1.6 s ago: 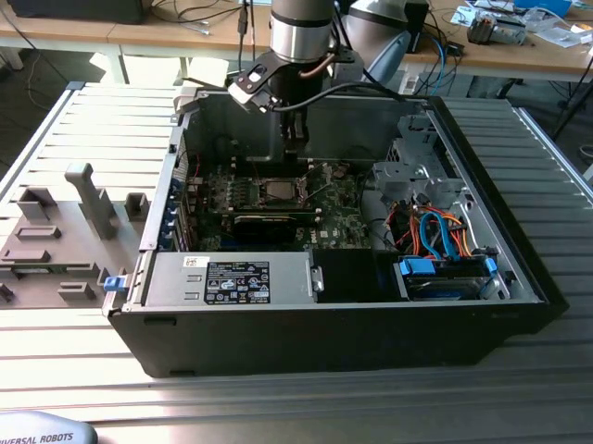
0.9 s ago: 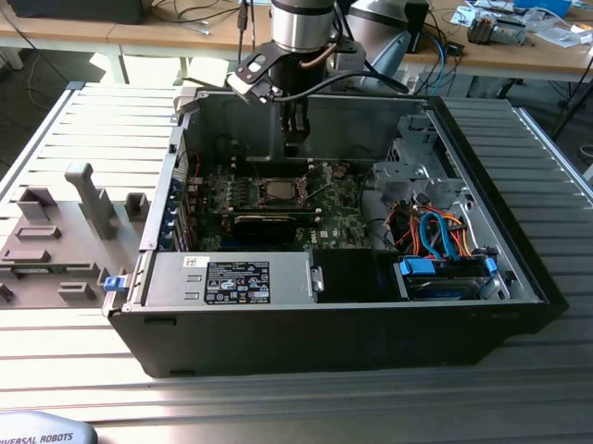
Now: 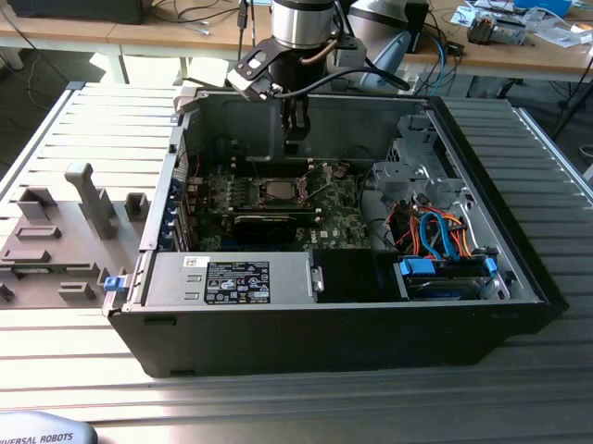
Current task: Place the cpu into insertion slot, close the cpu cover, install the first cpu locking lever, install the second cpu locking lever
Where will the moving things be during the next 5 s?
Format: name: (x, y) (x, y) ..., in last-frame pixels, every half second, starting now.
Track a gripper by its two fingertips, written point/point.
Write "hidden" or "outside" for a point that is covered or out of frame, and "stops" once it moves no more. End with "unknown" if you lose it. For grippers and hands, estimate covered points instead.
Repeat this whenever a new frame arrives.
gripper: (290, 154)/(290, 153) (291, 154)/(290, 153) (293, 154)/(293, 153) (298, 154)/(298, 153) (303, 154)/(303, 153) (306, 154)/(306, 153) (310, 154)/(309, 154) (311, 154)/(311, 154) (314, 154)/(314, 154) (317, 154)/(317, 154) (320, 154)/(320, 154)

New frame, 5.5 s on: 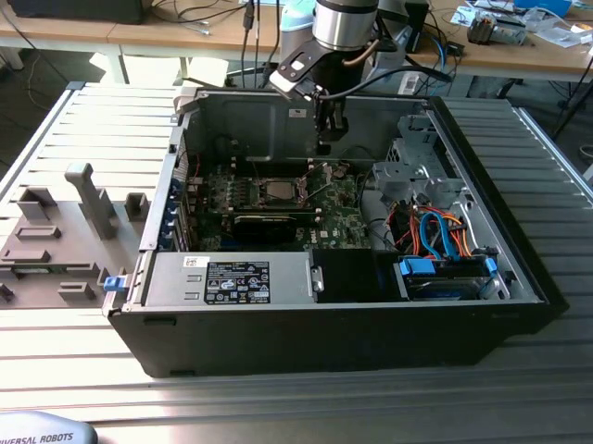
gripper: (322, 154)/(322, 154) (324, 154)/(324, 154) (327, 154)/(327, 154) (330, 154)/(329, 154) (332, 154)/(332, 154) (334, 154)/(334, 154) (337, 154)/(337, 154) (339, 155)/(339, 155) (340, 156)/(340, 156) stops

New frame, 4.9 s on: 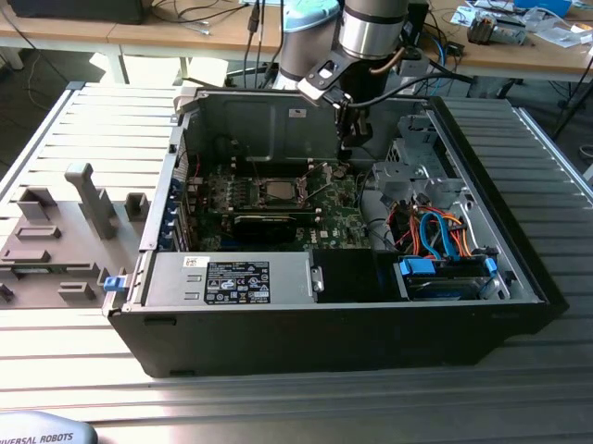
gripper: (343, 158)/(343, 158) (344, 159)/(344, 159) (346, 160)/(346, 159) (347, 160)/(347, 160) (348, 160)/(348, 160) (349, 161)/(349, 160) (350, 161)/(350, 161) (351, 161)/(351, 161) stops

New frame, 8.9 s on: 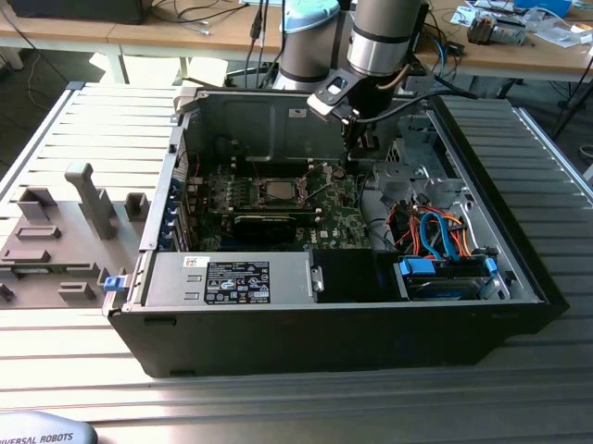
gripper: (349, 168)/(349, 168) (349, 170)/(349, 170) (348, 172)/(348, 171) (348, 174)/(348, 173) (347, 175)/(347, 175) (347, 175)/(347, 175) (344, 175)/(344, 175) (340, 175)/(340, 175) (337, 175)/(337, 175) stops

